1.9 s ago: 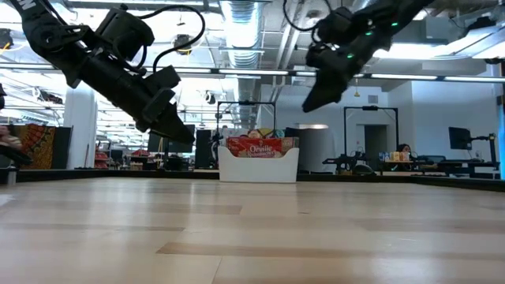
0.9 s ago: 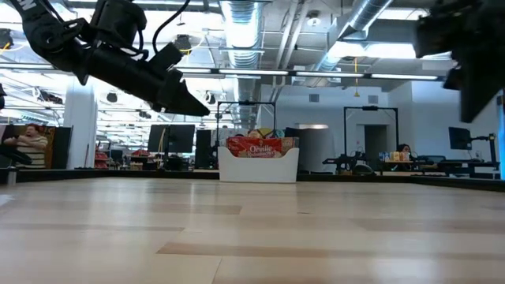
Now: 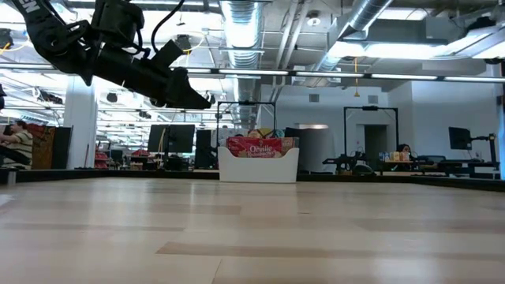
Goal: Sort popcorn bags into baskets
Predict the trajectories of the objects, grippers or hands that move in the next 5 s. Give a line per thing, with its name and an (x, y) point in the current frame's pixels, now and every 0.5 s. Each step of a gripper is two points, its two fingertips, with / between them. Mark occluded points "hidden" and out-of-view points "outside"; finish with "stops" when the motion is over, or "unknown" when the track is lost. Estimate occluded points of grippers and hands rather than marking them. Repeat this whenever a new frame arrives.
red popcorn bag: hidden hidden (357, 174) (312, 180) (283, 184) (284, 185) (270, 186) (250, 186) (247, 186) (252, 178) (273, 155)
robot's left gripper: (205, 105)/(210, 105) (204, 110)/(209, 111) (203, 115)/(207, 115) (206, 116)/(209, 115) (206, 119)/(208, 118) (204, 122)/(206, 121) (202, 135)/(204, 134) (203, 146)/(206, 146) (203, 147)/(205, 147) (201, 147)/(204, 148) (211, 136)/(213, 134)
robot's right gripper: outside outside (410, 157)/(409, 158) (287, 149)/(287, 149) (261, 147)/(266, 146) (322, 159)/(325, 159) (339, 198)/(339, 197) (275, 124)/(276, 126) (280, 185)/(288, 186) (288, 202)/(289, 202) (298, 131)/(298, 131)

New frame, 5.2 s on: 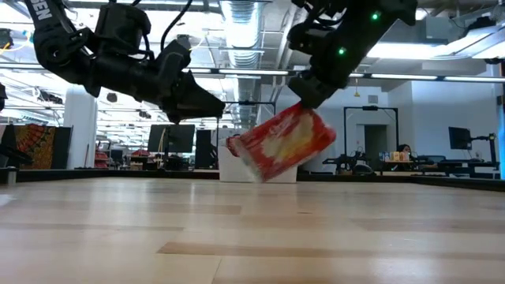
red popcorn bag: (284, 142) (284, 125) (267, 108) (249, 115) (248, 85) (247, 80) (248, 86) (249, 93) (247, 102) (238, 115) (243, 123)
robot's left gripper: (222, 113)/(224, 108) (226, 111)/(230, 106) (229, 109)/(232, 102) (223, 117)/(223, 117) (218, 90)/(218, 90) (219, 85)/(219, 85) (219, 83)/(219, 83) (219, 96)/(219, 96) (215, 98)/(215, 98) (208, 107)/(208, 107) (216, 95)/(217, 97)
robot's right gripper: (302, 105)/(302, 105) (298, 85)/(298, 85) (280, 65)/(281, 65) (273, 65)/(276, 63) (294, 64)/(302, 73) (284, 85)/(290, 92) (315, 96)/(315, 97) (318, 56)/(319, 67) (271, 55)/(273, 67) (244, 95)/(248, 100) (253, 107)/(253, 107)

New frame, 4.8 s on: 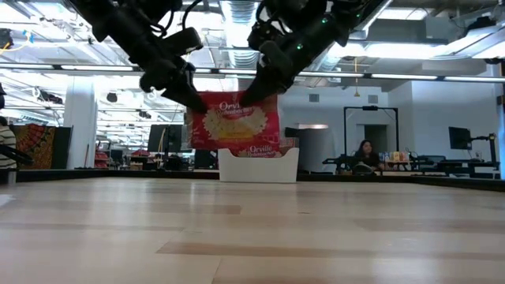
red popcorn bag: (234, 121) (253, 127) (255, 129) (260, 136) (262, 139) (260, 144) (259, 150) (255, 157) stops
robot's left gripper: (207, 109)/(207, 109) (215, 94)/(216, 98) (202, 111)/(203, 114) (202, 111)/(203, 114) (201, 111)/(203, 114) (202, 111)/(203, 114) (205, 110)/(206, 112) (203, 112)/(204, 114) (202, 113)/(203, 115) (200, 109)/(201, 111) (196, 68)/(196, 66)
robot's right gripper: (243, 104)/(243, 104) (262, 108)/(262, 108) (264, 115)/(264, 115) (268, 118)/(268, 118) (269, 120)/(269, 120) (271, 132)/(271, 132) (266, 138)/(266, 138) (262, 149)/(262, 148) (257, 132)/(262, 133) (272, 91)/(276, 94) (294, 21)/(293, 22)

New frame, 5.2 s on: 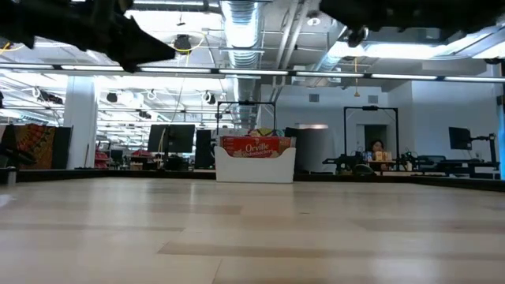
robot's left gripper: (178, 54)/(178, 53) (151, 53)/(151, 52) (150, 62)/(149, 61) (141, 68)/(140, 67) (138, 72)/(138, 71) (137, 60)/(137, 59) (138, 61)/(138, 61) (136, 75)/(136, 75) (135, 81)/(135, 81) (136, 96)/(136, 96) (136, 100)/(136, 100)
robot's right gripper: (319, 3)/(318, 6) (363, 18)/(362, 19) (385, 31)/(384, 33) (399, 33)/(398, 34) (401, 27)/(400, 28) (405, 41)/(404, 42) (408, 41)/(407, 42) (405, 60)/(403, 62) (403, 68)/(401, 69) (399, 74)/(397, 76) (399, 75)/(397, 76)

